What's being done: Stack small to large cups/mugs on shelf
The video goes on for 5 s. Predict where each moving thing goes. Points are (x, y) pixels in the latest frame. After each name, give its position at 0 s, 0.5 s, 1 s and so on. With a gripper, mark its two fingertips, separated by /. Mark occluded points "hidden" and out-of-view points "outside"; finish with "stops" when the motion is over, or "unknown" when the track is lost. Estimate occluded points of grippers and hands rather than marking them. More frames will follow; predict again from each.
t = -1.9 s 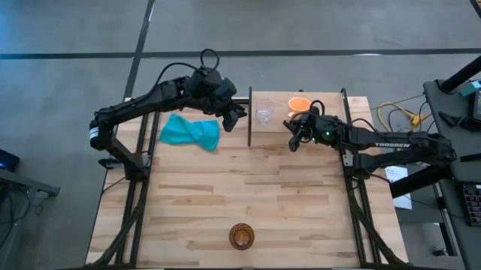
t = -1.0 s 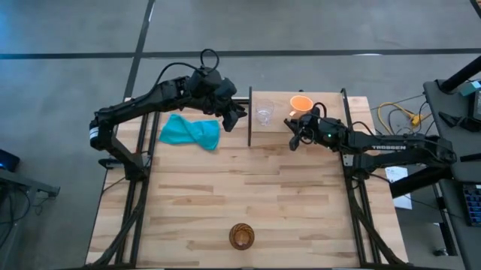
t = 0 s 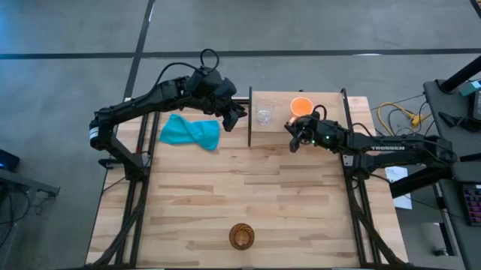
robot's left gripper: (245, 109)/(247, 113) (245, 109)/(247, 113) (245, 109)/(247, 113) (245, 109)/(247, 113) (245, 109)/(247, 113) (245, 109)/(247, 113) (244, 110)/(246, 114) (236, 129)/(237, 133) (229, 168)/(230, 172) (234, 201)/(235, 205) (232, 218)/(233, 223)
robot's right gripper: (284, 125)/(285, 123) (284, 126)/(286, 123) (282, 124)/(286, 119) (284, 127)/(288, 123) (285, 127)/(289, 123) (289, 128)/(293, 122) (293, 135)/(297, 130) (296, 161)/(298, 157) (292, 172)/(293, 169) (283, 191)/(284, 188) (267, 213)/(268, 208)

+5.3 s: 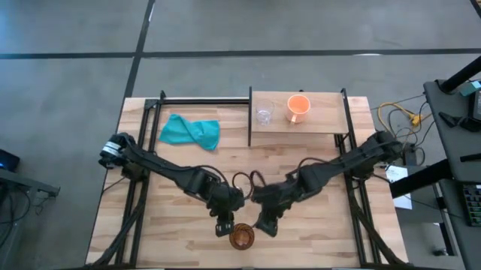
amber textured glass: (241, 236) (241, 236) (241, 236) (241, 237) (241, 238) (242, 238) (254, 230) (271, 209) (291, 169) (310, 147) (324, 129)
robot's left gripper: (233, 219)/(234, 224) (226, 210)/(227, 215) (217, 187)/(219, 192) (206, 169)/(207, 174) (204, 166)/(205, 172) (204, 167)/(205, 172) (204, 167)/(205, 172) (205, 167)/(206, 172) (205, 167)/(206, 172) (214, 160)/(216, 165) (238, 135)/(240, 140)
robot's right gripper: (257, 227)/(259, 222) (259, 228)/(261, 223) (254, 231)/(256, 226) (249, 225)/(252, 221) (243, 230)/(246, 226) (246, 229)/(249, 225) (260, 220)/(260, 220) (274, 198)/(274, 198) (306, 162)/(306, 162) (324, 141)/(324, 141) (341, 122)/(341, 122)

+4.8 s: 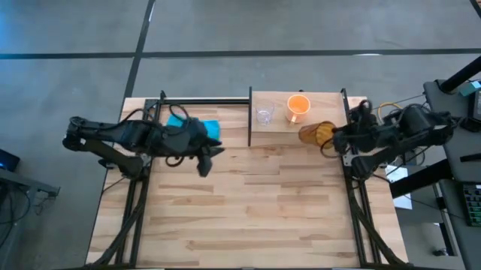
amber textured glass: (318, 134) (334, 122) (334, 118) (335, 111) (334, 110) (338, 104) (338, 102) (333, 102) (331, 102) (330, 105) (329, 107)
robot's left gripper: (222, 143)/(224, 148) (257, 116)/(260, 120) (271, 82)/(273, 87) (284, 77)/(284, 82) (286, 75)/(285, 79) (285, 75)/(283, 79) (284, 75)/(283, 79) (285, 77)/(284, 82) (285, 83)/(283, 87) stops
robot's right gripper: (333, 130)/(333, 130) (349, 119)/(349, 119) (348, 117)/(348, 117) (349, 112)/(349, 112) (347, 115)/(347, 115) (354, 106)/(354, 106) (353, 104)/(353, 104) (347, 104)/(347, 104) (344, 104)/(344, 104) stops

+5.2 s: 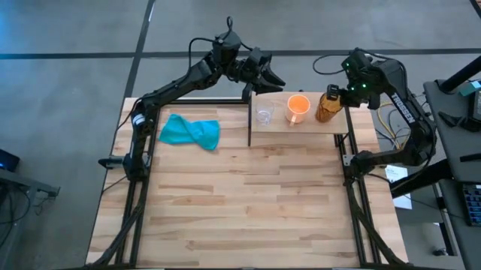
robot's left gripper: (284, 85)/(282, 89) (284, 85)/(282, 90) (284, 85)/(282, 89) (284, 85)/(282, 89) (282, 83)/(281, 86) (259, 67)/(256, 73) (229, 62)/(228, 69) (226, 60)/(225, 67) (226, 58)/(226, 65) (231, 55)/(233, 61) (203, 52)/(205, 58)
robot's right gripper: (341, 106)/(341, 106) (339, 106)/(341, 106) (339, 102)/(342, 102) (342, 83)/(345, 84) (363, 87)/(365, 86) (376, 117)/(377, 115) (384, 148)/(385, 145) (402, 158)/(403, 156) (405, 148)/(405, 145) (402, 132)/(402, 129) (392, 132)/(392, 129)

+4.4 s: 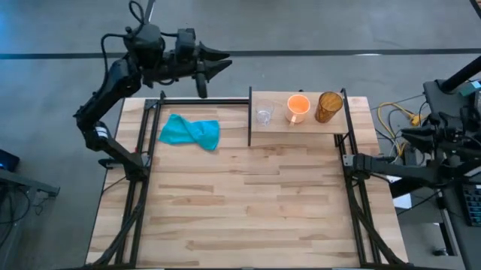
robot's left gripper: (229, 54)/(230, 60) (216, 51)/(218, 57) (181, 68)/(184, 73) (167, 85)/(170, 88) (154, 99)/(156, 102) (153, 114)/(155, 116) (165, 123)/(167, 125) (182, 129)/(183, 131) (186, 132)/(187, 134) (189, 136)/(189, 139) (193, 140)/(193, 142)
robot's right gripper: (401, 134)/(401, 131) (393, 132)/(393, 129) (391, 130)/(391, 127) (366, 133)/(366, 131) (349, 134)/(349, 132) (339, 135)/(339, 132) (332, 138)/(333, 136) (324, 141)/(324, 139) (318, 145)/(319, 143) (307, 150)/(306, 148) (304, 154)/(304, 152)

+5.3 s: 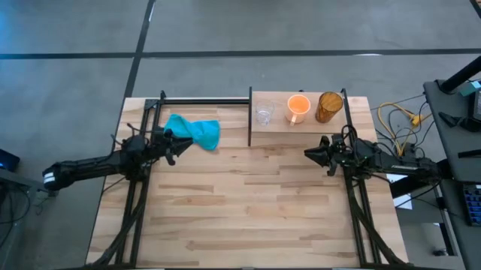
robot's left gripper: (194, 141)/(195, 143) (194, 141)/(195, 143) (191, 138)/(191, 141) (184, 134)/(184, 137) stops

